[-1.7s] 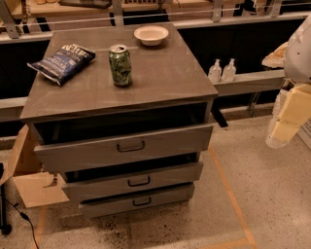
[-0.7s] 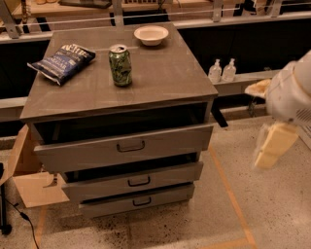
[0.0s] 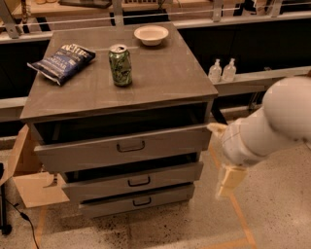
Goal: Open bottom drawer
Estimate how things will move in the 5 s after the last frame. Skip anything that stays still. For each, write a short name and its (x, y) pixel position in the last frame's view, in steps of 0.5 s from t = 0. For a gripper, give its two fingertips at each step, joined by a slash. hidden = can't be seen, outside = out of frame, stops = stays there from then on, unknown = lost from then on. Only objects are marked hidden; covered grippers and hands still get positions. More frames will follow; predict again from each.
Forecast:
robot gripper: (207, 126)/(219, 197) (195, 135)/(206, 202) (188, 145)/(199, 211) (184, 155)/(194, 222) (174, 170)/(184, 233) (162, 186)/(173, 245) (158, 193)/(169, 247) (159, 195)/(169, 247) (161, 193)/(171, 245) (164, 195)/(173, 247) (167, 198)/(173, 247)

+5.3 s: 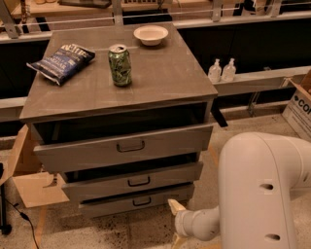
grey bottom drawer: (137, 200) (137, 200) (137, 200) (137, 200) (137, 200) (137, 200) (137, 200) (137, 200) (138, 204) (138, 210) (139, 216)
robot gripper: (169, 200)/(173, 247) (168, 203)/(172, 247) (166, 205)/(170, 247) (162, 202)/(166, 246) (160, 197)/(164, 238) (161, 190)/(165, 229) (160, 187)/(164, 223) (157, 188)/(160, 218) (156, 196)/(158, 219) (156, 208)/(157, 223) (156, 219)/(156, 227)

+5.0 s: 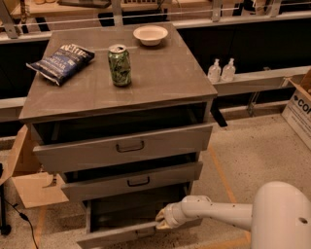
robot gripper: (156, 219)/(156, 227) (154, 217)/(155, 228) (152, 214)/(153, 229) (151, 213)/(152, 222) (152, 212)/(152, 215) (154, 208)/(154, 212) (158, 203)/(158, 208) (159, 205)/(159, 209) (157, 209)/(158, 213) (157, 215)/(158, 219) (156, 221)/(157, 225)

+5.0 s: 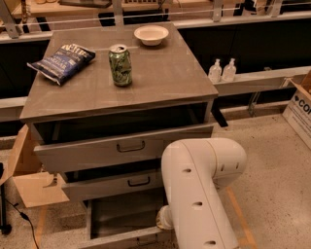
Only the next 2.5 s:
grey bottom drawer: (140, 220) (141, 223) (141, 226) stops
robot gripper: (156, 221)/(157, 225) (154, 229)/(156, 234) (153, 236)/(155, 240) (155, 238)/(156, 242) (160, 230)/(161, 235) (165, 223)/(166, 227)

